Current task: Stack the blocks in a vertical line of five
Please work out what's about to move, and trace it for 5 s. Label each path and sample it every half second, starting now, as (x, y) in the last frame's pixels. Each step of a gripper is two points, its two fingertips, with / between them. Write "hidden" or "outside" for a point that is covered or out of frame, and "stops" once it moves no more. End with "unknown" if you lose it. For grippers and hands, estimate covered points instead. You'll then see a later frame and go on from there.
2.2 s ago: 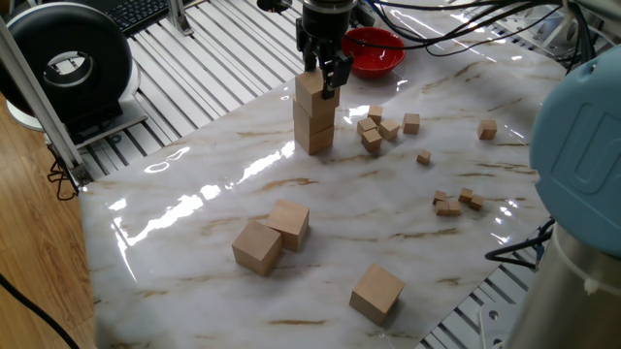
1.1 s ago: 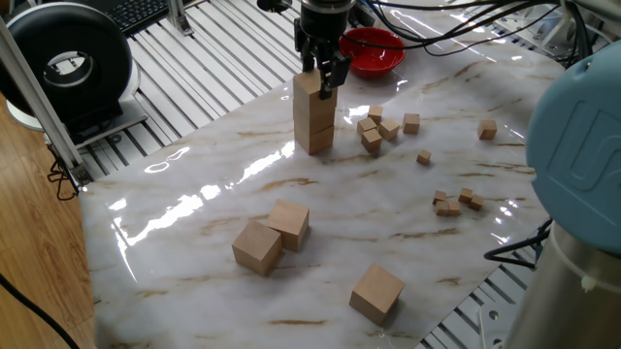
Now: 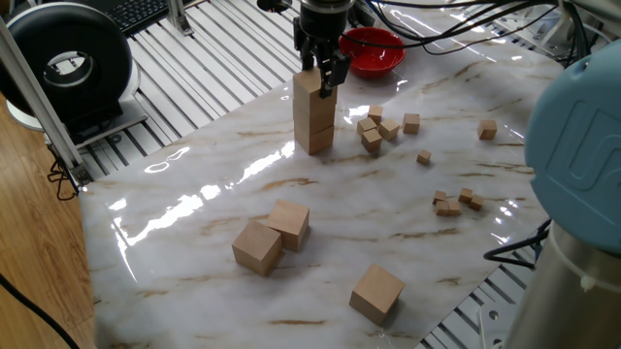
gripper: (322, 96)/(307, 79) (323, 95)/(307, 78) (325, 95)/(306, 74) (330, 94)/(305, 70) (331, 94)/(303, 69) (329, 96)/(302, 71) (329, 95)/(302, 70) (328, 92)/(303, 67) (320, 97)/(296, 69) (307, 114)/(288, 82) (281, 150)/(270, 113)

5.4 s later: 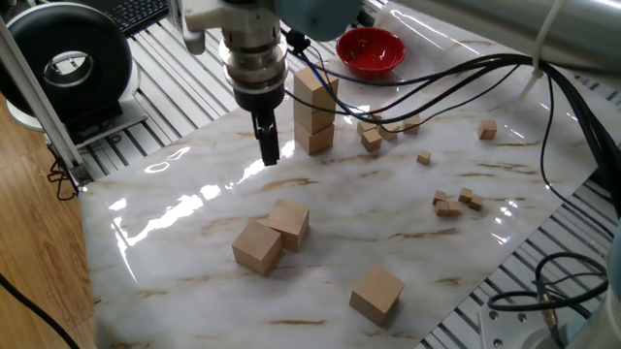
gripper: (270, 162)/(263, 124) (288, 154)/(270, 119) (272, 153)/(252, 124) (246, 171)/(225, 138) (243, 176)/(219, 143) (231, 188)/(197, 158) (267, 189)/(226, 163) (291, 189)/(246, 168) (302, 197)/(256, 180) (309, 213)/(264, 194) (306, 223)/(263, 203)

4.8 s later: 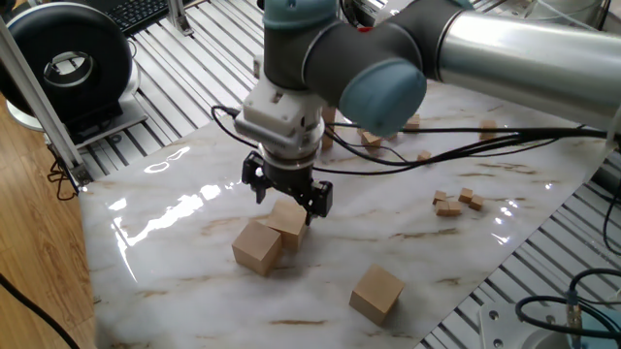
large wooden cube: (288, 225) (285, 225) (280, 224) (278, 220) (278, 208) (275, 195) (269, 181) (263, 167) (257, 156) (258, 148) (265, 125)
gripper: (309, 220)/(264, 200) (305, 225)/(262, 204) (303, 226)/(264, 207) (294, 227)/(269, 212) (296, 219)/(272, 204) (291, 199)/(268, 183) (288, 184)/(265, 167) (281, 173)/(261, 154) (270, 165)/(253, 144) (269, 160)/(253, 138) (276, 135)/(258, 115)

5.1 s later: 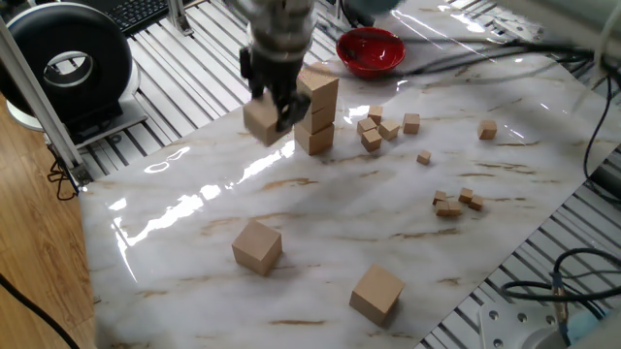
large wooden cube: (267, 119) (285, 104) (304, 89) (322, 74) (319, 70) (316, 68) (316, 64) (320, 58) (321, 57) (320, 57) (315, 59)
gripper: (280, 125)/(261, 106) (305, 97)/(285, 79) (317, 86)/(301, 69) (331, 82)/(314, 63) (326, 78)/(312, 56) (323, 77)/(309, 55) (323, 72)/(310, 52) (327, 64)/(314, 47) (330, 63)/(316, 46) (328, 62)/(314, 46) (322, 66)/(306, 50)

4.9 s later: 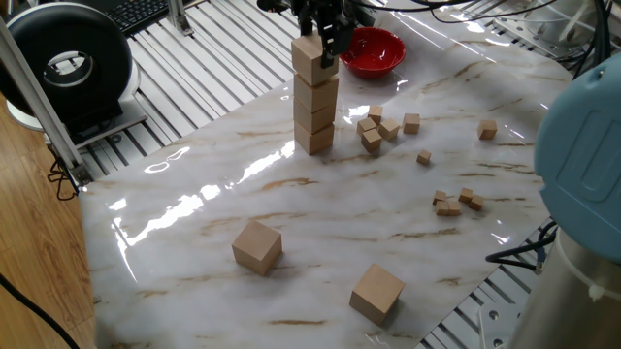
gripper: (322, 65)/(307, 49) (322, 67)/(306, 51) (325, 67)/(309, 51) (327, 67)/(310, 51) (326, 69)/(307, 51) (328, 70)/(303, 47) (332, 71)/(302, 45) (336, 68)/(306, 42) (338, 64)/(307, 38) stops

